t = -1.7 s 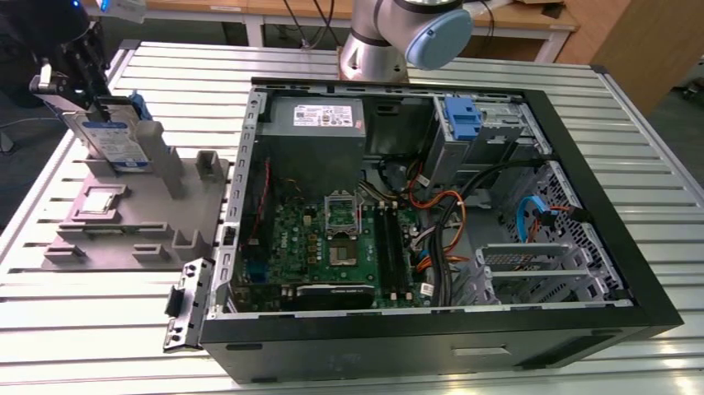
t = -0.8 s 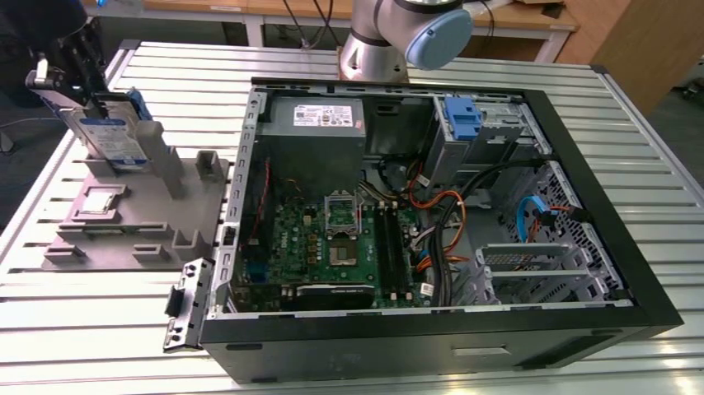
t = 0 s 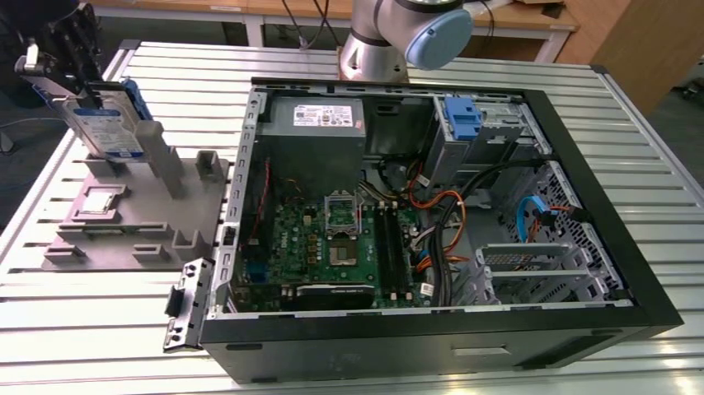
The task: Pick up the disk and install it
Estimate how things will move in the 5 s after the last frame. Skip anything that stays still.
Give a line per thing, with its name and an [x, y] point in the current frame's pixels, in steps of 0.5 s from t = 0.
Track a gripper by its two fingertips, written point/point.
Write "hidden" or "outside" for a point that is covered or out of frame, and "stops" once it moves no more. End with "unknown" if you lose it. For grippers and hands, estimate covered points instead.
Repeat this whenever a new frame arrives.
hard disk in blue caddy: [109, 125] [109, 125] [109, 125] [108, 124] [108, 123] [105, 118] [101, 113] [98, 106] [96, 102] [94, 98] [93, 93]
gripper: [99, 93]/[92, 106] [98, 93]/[92, 106] [98, 93]/[92, 106] [98, 92]/[91, 106] [97, 91]/[90, 104] [94, 85]/[87, 99] [90, 78]/[83, 92] [86, 71]/[78, 84] [81, 64]/[74, 77] [77, 56]/[69, 70] [77, 55]/[69, 69]

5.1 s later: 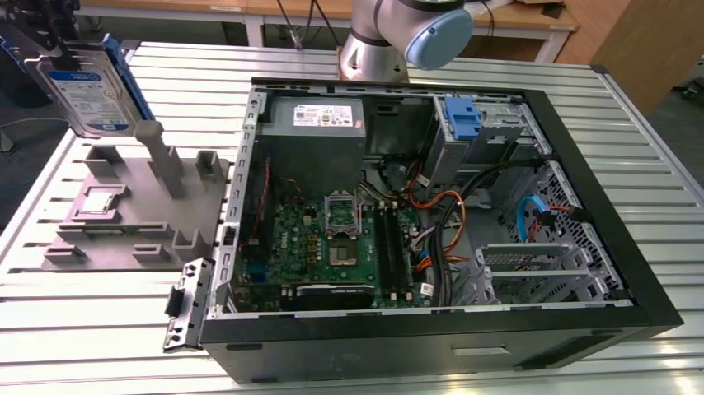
hard disk in blue caddy: [92, 92] [91, 90] [89, 88] [88, 86] [88, 86] [86, 81] [84, 75] [82, 72] [81, 70] stops
gripper: [77, 55]/[68, 69] [76, 54]/[68, 67] [73, 49]/[65, 63] [71, 46]/[63, 60] [71, 46]/[63, 59] [70, 43]/[61, 56] [64, 34]/[55, 47] [59, 24]/[49, 37] stops

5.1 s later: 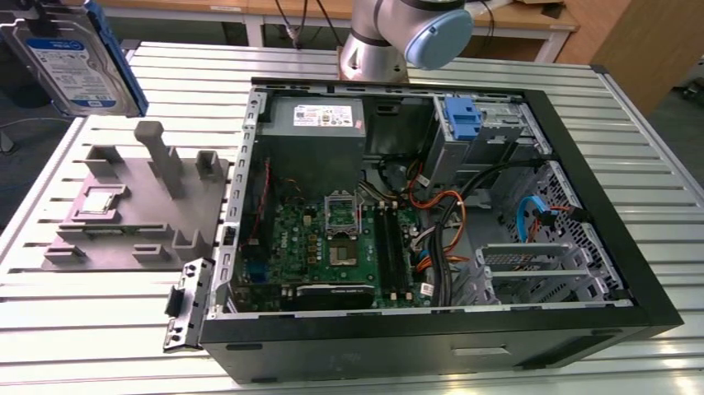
hard disk in blue caddy: [78, 65] [76, 60] [73, 55] [72, 50] [72, 50] [71, 48] [69, 46] [67, 42] [65, 37] [62, 32] [61, 28]
gripper: [57, 22]/[48, 35] [54, 17]/[45, 30] [50, 10]/[40, 23] [48, 5]/[38, 18] [48, 5]/[38, 18] [47, 4]/[37, 17] [46, 1]/[35, 14] outside/[32, 9] outside/[28, 3] outside outside

